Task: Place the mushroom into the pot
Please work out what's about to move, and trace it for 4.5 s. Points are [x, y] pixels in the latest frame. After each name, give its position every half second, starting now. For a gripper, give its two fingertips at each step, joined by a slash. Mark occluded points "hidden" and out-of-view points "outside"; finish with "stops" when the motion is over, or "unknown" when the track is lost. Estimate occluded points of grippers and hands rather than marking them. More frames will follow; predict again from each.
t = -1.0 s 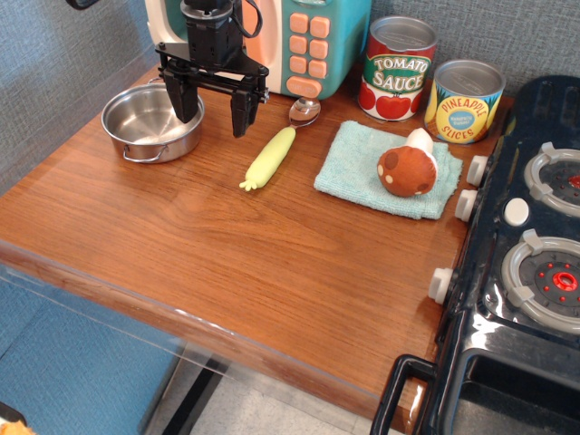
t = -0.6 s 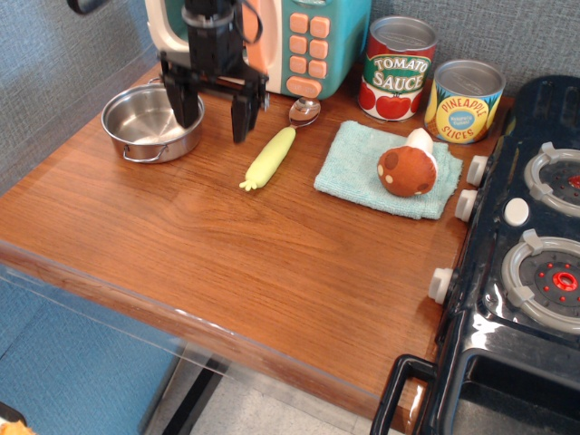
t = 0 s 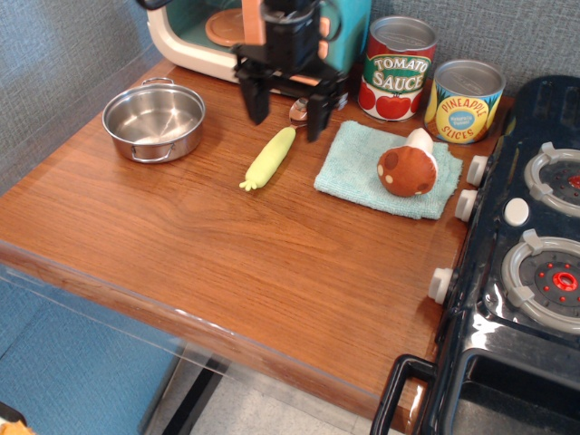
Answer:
brown and white plush mushroom: [409, 166] [409, 166] [409, 166] [406, 169] [386, 157] [324, 132] [227, 120] [169, 104] [150, 125] [153, 124]
black robot gripper: [256, 124]/[313, 140] [354, 123]/[414, 141] [390, 140]/[449, 164] [385, 161]/[428, 181] [372, 146]/[402, 161] [313, 115]/[338, 126] [217, 103]/[240, 114] [156, 84]/[183, 94] [133, 87]/[172, 100] [132, 85]/[187, 101]

